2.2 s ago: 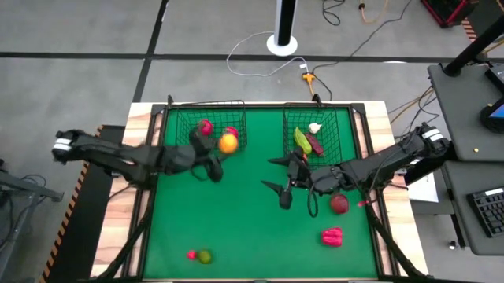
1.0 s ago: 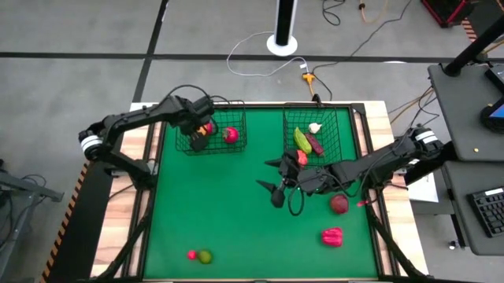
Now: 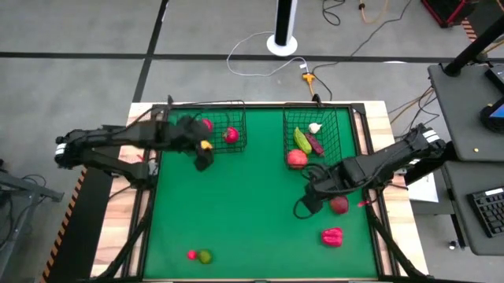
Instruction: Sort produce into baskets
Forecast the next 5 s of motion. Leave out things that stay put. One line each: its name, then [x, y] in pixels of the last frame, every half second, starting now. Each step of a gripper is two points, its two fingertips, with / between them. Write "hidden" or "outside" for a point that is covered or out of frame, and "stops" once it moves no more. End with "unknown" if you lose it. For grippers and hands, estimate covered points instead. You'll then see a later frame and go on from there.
dark red apple: [339, 204] [339, 204] [339, 204] [326, 202] [304, 198] [282, 193] [267, 195] [257, 199] [250, 202] stops
robot's left gripper: [208, 136]/[215, 149] [209, 150]/[216, 166] [212, 156]/[219, 172] [217, 160]/[223, 176] [220, 164]/[226, 179] [236, 191]/[237, 206] [246, 198]/[245, 214] [242, 188]/[243, 206] [245, 192]/[245, 212] [250, 194]/[251, 214] [250, 194]/[251, 209]
robot's right gripper: [310, 201]/[322, 190] [331, 206]/[346, 197] [335, 210]/[349, 201] [332, 213]/[346, 204] [330, 211]/[340, 203] [287, 208]/[293, 197] [258, 206]/[259, 189] [250, 212]/[251, 195] stops

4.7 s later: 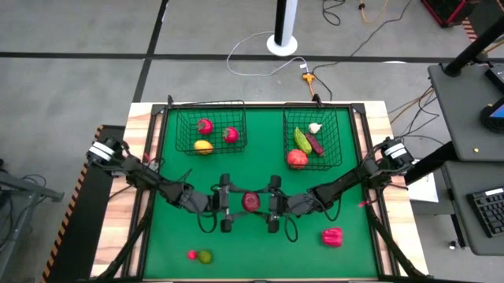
dark red apple: [250, 201] [250, 200] [248, 193] [233, 159] [222, 139] [212, 124] [209, 130] [212, 134] stops
robot's left gripper: [250, 194]/[251, 211] [250, 194]/[251, 209] [247, 185]/[250, 200] [233, 157]/[240, 171] [212, 120]/[218, 132] [211, 116]/[218, 127] [209, 117]/[217, 131] [216, 141]/[223, 159] [221, 164]/[228, 185] [225, 168]/[233, 188] [226, 168]/[233, 189]
robot's right gripper: [248, 210]/[249, 193] [248, 211]/[250, 191] [249, 206]/[252, 187] [253, 193]/[259, 175] [256, 190]/[262, 173] [257, 188]/[264, 172] [263, 189]/[270, 173] [299, 221]/[303, 205] [333, 252]/[333, 233] [332, 250]/[333, 232] [329, 246]/[329, 231]

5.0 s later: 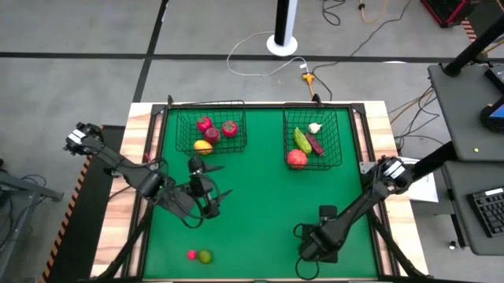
robot's left gripper: [226, 168]/[233, 189] [226, 168]/[233, 189] [225, 168]/[233, 189] [226, 171]/[233, 191] [220, 193]/[224, 211] [198, 223]/[204, 240] [179, 245]/[182, 265] [185, 243]/[187, 262] [190, 245]/[191, 262] [191, 247]/[192, 260] [183, 243]/[184, 247]
robot's right gripper: [329, 246]/[329, 231] [310, 236]/[311, 222] [280, 154]/[288, 143] [296, 121]/[306, 113] [292, 119]/[304, 110] [279, 142]/[288, 130] [275, 154]/[283, 141] [274, 155]/[282, 143] stops

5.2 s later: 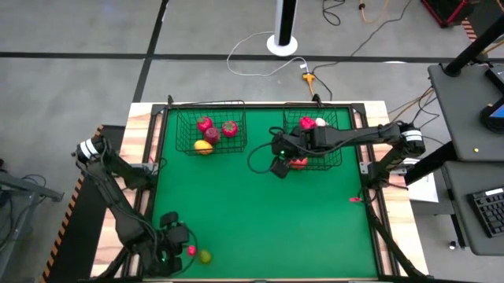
small pink-red fruit: [191, 251] [191, 251] [191, 251] hidden hidden hidden [201, 181] hidden hidden [222, 136] [224, 149]
robot's left gripper: [187, 242]/[187, 246] [189, 240]/[191, 254] [191, 242]/[193, 257] [191, 245]/[192, 254] [191, 245]/[191, 250] [187, 227]/[189, 233] [206, 189]/[207, 194] [209, 126]/[211, 130] [209, 117]/[212, 123] [208, 119]/[214, 131] [213, 168]/[215, 183]
robot's right gripper: [273, 159]/[281, 147] [272, 162]/[280, 149] [272, 163]/[280, 150] [272, 163]/[280, 150] [272, 162]/[279, 150] [271, 163]/[278, 150] [271, 163]/[278, 150] [271, 163]/[277, 150] [270, 162]/[276, 150] [269, 162]/[275, 149] [262, 179]/[265, 165]

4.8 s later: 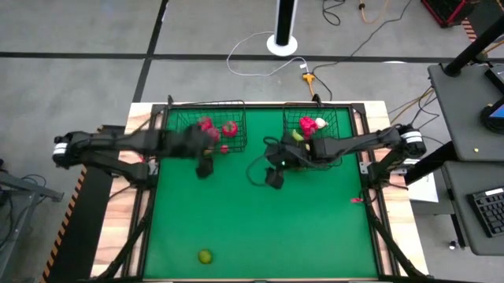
green lime: [205, 256] [205, 256] [205, 256] [205, 256] [204, 255] [204, 255] [207, 246] [211, 232] [213, 197] [214, 150] [228, 138]
robot's left gripper: [215, 142]/[220, 156] [204, 205]/[205, 222] [202, 241]/[201, 258] [204, 248]/[203, 265] [207, 248]/[203, 265] [208, 250]/[203, 266] [207, 250]/[205, 261] [210, 240]/[208, 249] [216, 193]/[218, 202] [217, 138]/[219, 146] [213, 121]/[218, 135]
robot's right gripper: [264, 167]/[269, 154] [256, 200]/[257, 184] [261, 214]/[261, 198] [262, 217]/[262, 202] [262, 217]/[262, 201] [262, 218]/[262, 201] [262, 217]/[262, 200] [262, 217]/[262, 200] [261, 215]/[261, 198] stops

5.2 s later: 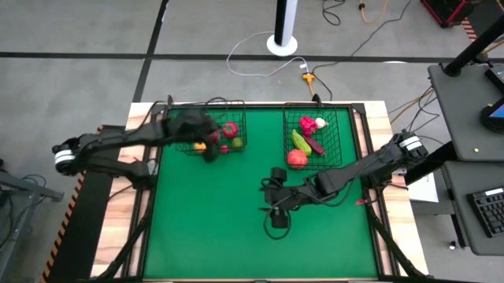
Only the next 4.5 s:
robot's left gripper: [221, 127]/[226, 142] [227, 151]/[230, 170] [199, 140]/[202, 156] [182, 137]/[185, 153] [195, 147]/[199, 160] stops
robot's right gripper: [259, 208]/[259, 191] [249, 187]/[248, 171] [282, 170]/[279, 155] [312, 167]/[309, 151] [326, 173]/[323, 157] stops

